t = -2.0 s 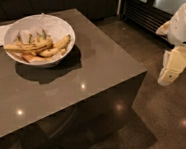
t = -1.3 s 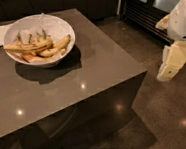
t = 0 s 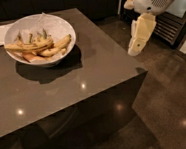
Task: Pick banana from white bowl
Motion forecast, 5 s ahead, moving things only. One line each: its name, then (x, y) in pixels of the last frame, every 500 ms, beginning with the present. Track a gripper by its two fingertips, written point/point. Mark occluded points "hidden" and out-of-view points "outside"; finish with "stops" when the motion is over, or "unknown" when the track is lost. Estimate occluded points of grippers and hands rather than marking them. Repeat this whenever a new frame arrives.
robot gripper: (133, 54)/(125, 7) (117, 45)/(107, 4) (111, 42)/(100, 2) (104, 38)/(93, 0) (93, 33)/(80, 0) (84, 31)/(69, 0) (76, 32)/(60, 0) (68, 36)/(51, 6) (64, 37)/(50, 12) (61, 37)/(48, 16) (56, 38)/(43, 19)

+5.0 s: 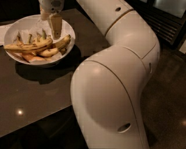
robot gripper: (56, 38)/(43, 19) (53, 39)/(40, 20) (48, 39)/(37, 21) (43, 40)/(34, 22) (40, 43)/(34, 24) (39, 46)/(34, 28) (37, 50)/(35, 31) (38, 50)/(36, 33) (39, 50)/(37, 34) (41, 50)/(39, 33) (41, 49)/(39, 33)

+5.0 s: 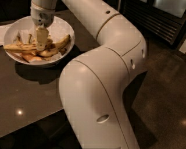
spotted yellow banana: (30, 47) (30, 47) (30, 47) (30, 47) (30, 47) (31, 46) (31, 45) (30, 39) (29, 34) (32, 34) (42, 32)
robot gripper: (41, 49)/(39, 33) (40, 49)/(38, 33) (40, 50)/(38, 34) (40, 52)/(39, 37) (41, 52)/(41, 40) (41, 51)/(41, 42) (40, 51)/(40, 42) (38, 46)/(38, 36) (37, 42)/(38, 32) (39, 42)/(40, 32) (48, 41)/(49, 31)

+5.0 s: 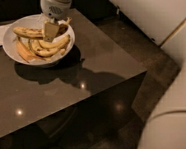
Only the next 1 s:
spotted yellow banana: (42, 32) (55, 37) (63, 42)
robot gripper: (48, 41)/(49, 31) (58, 48)/(60, 37) (65, 53)/(66, 42)

